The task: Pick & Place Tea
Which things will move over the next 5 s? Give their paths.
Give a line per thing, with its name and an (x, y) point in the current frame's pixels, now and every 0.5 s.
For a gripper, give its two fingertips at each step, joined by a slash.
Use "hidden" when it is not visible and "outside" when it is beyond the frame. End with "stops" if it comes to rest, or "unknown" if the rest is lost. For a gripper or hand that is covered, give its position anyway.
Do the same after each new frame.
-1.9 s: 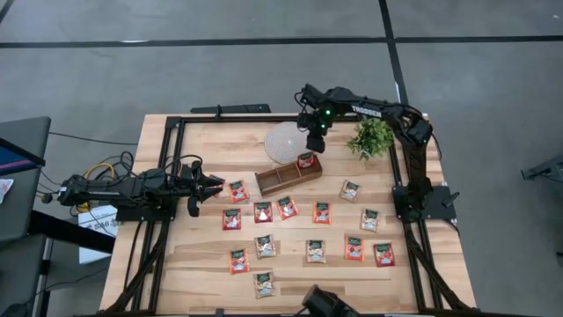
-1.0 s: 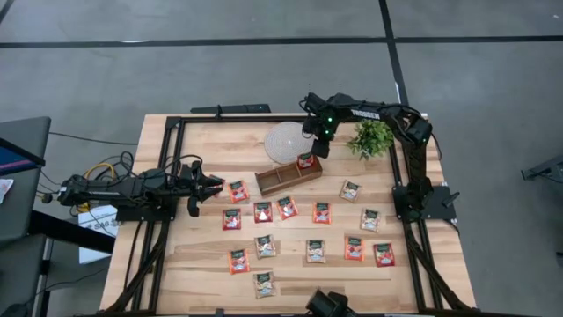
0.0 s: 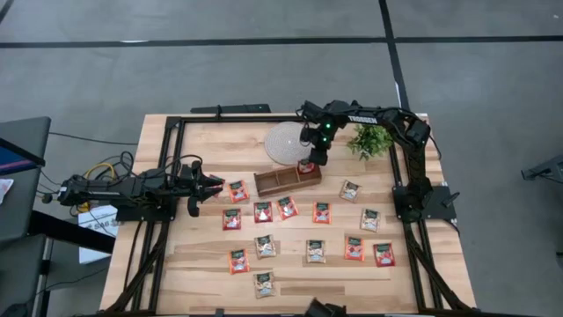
robot's right gripper: (313, 161)/(314, 159) (313, 170)/(313, 168) (322, 164)/(322, 162) (353, 187)/(353, 185) (378, 219)/(378, 217) (382, 229)/(382, 226) (387, 246)/(387, 243) (384, 247)/(385, 241) (384, 246)/(386, 239) (385, 243)/(386, 238) (381, 248)/(382, 244)

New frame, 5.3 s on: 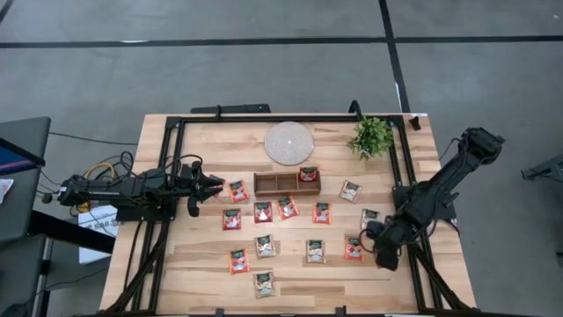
robot's right gripper: (382, 256)/(383, 252) (380, 263)/(381, 258) (380, 250)/(381, 245) (384, 242)/(386, 237) (382, 238)/(383, 233) (382, 237)/(383, 232) (383, 238)/(384, 233) (384, 240)/(386, 235) (387, 240)/(387, 240) (389, 240)/(389, 240) (393, 242)/(393, 242)

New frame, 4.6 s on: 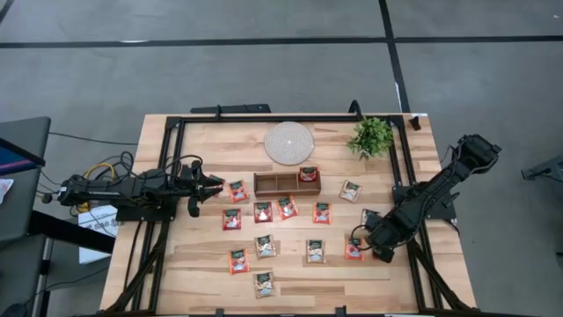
robot's right gripper: (389, 241)/(389, 241) (393, 242)/(393, 242) (393, 245)/(393, 243) (388, 248)/(392, 240) (391, 243)/(392, 243) (398, 241)/(398, 241) (365, 194)/(365, 194) (327, 155)/(327, 155) (310, 159)/(310, 159) (312, 163)/(312, 163) (314, 167)/(314, 167)

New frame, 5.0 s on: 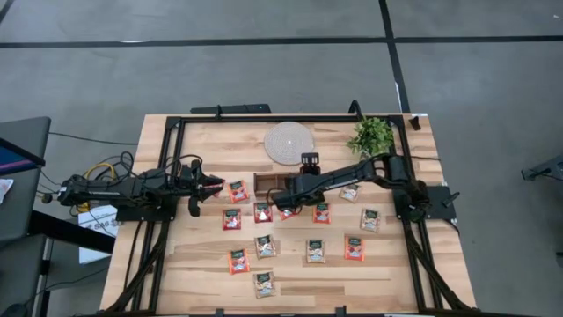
robot's right gripper: (314, 167)/(314, 167) (314, 171)/(314, 171) (313, 172)/(313, 172) (311, 175)/(311, 174) (312, 175)/(312, 172) (313, 174)/(313, 172) (313, 172)/(313, 170) (306, 158)/(306, 157) (319, 185)/(319, 183) (339, 188)/(340, 188) (348, 199)/(348, 199)

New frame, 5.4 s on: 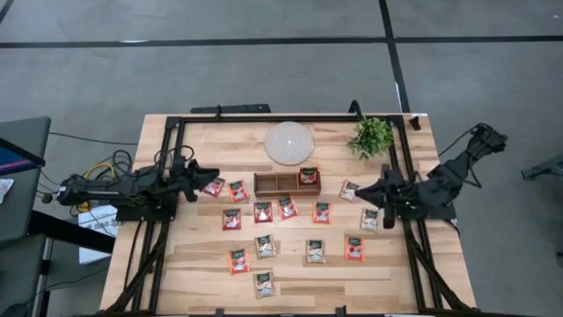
red tea bag: (214, 186) (214, 186) (214, 186) (214, 186) (214, 186) (214, 186) (214, 186) (214, 186) (212, 181) (210, 176) (230, 169)
robot's left gripper: (219, 170)/(219, 173) (221, 164)/(223, 169) (220, 167)/(222, 173) (215, 167)/(216, 173) (208, 168)/(209, 173) (218, 171)/(217, 176) (220, 173)/(218, 178) (221, 176)/(219, 181) (219, 179)/(218, 182) (211, 173)/(211, 173) (223, 155)/(223, 155)
robot's right gripper: (355, 193)/(355, 193) (360, 183)/(360, 183) (362, 182)/(362, 182) (353, 193)/(353, 193) (344, 195)/(344, 195) (343, 191)/(343, 191) (343, 191)/(343, 191) (343, 191)/(343, 191) (343, 191)/(343, 191) (343, 191)/(343, 191) (343, 181)/(343, 181)

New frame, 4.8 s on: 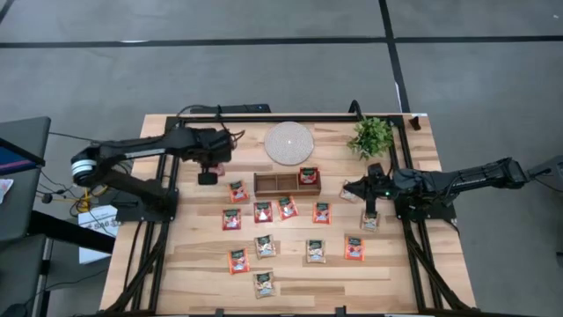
red tea bag: (216, 168) (252, 169) (299, 178) hidden hidden hidden hidden hidden hidden hidden (308, 177)
robot's left gripper: (214, 160)/(214, 160) (251, 160)/(251, 160) (297, 170)/(297, 170) (316, 174)/(316, 174) (315, 169)/(315, 169) (313, 169)/(313, 169) (313, 170)/(313, 170) (314, 169)/(314, 169) (316, 167)/(314, 171) (287, 154)/(286, 162) (263, 162)/(264, 170)
robot's right gripper: (343, 187)/(343, 187) (343, 178)/(343, 178) (343, 176)/(343, 176) (335, 176)/(336, 171) (319, 181)/(321, 173) (311, 178)/(313, 171) (313, 174)/(313, 174) (314, 174)/(314, 174) (315, 173)/(315, 173) (317, 173)/(317, 173) (311, 175)/(311, 175)

